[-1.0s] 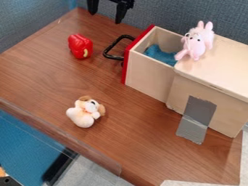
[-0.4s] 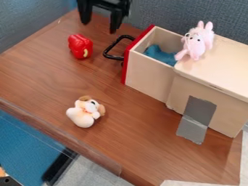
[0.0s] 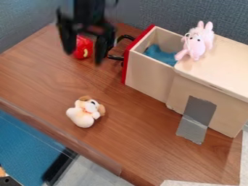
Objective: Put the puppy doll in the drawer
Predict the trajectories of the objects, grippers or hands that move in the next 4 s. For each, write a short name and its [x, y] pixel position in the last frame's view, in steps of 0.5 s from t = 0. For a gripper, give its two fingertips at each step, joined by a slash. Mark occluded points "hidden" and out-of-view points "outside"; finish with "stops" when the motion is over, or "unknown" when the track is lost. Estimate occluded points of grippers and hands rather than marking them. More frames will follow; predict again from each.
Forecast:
cream plush puppy: [86, 112] [85, 112] [78, 105] [76, 97] [98, 64] [137, 34] [171, 31] [161, 45] [156, 54]
black robot gripper: [69, 54]/[98, 64] [71, 96]/[98, 110] [63, 101]/[88, 117] [65, 99]/[85, 110] [90, 67]/[107, 75] [129, 38]/[145, 44] [161, 35]/[179, 42] [153, 30]/[178, 37] [148, 26]/[177, 35]

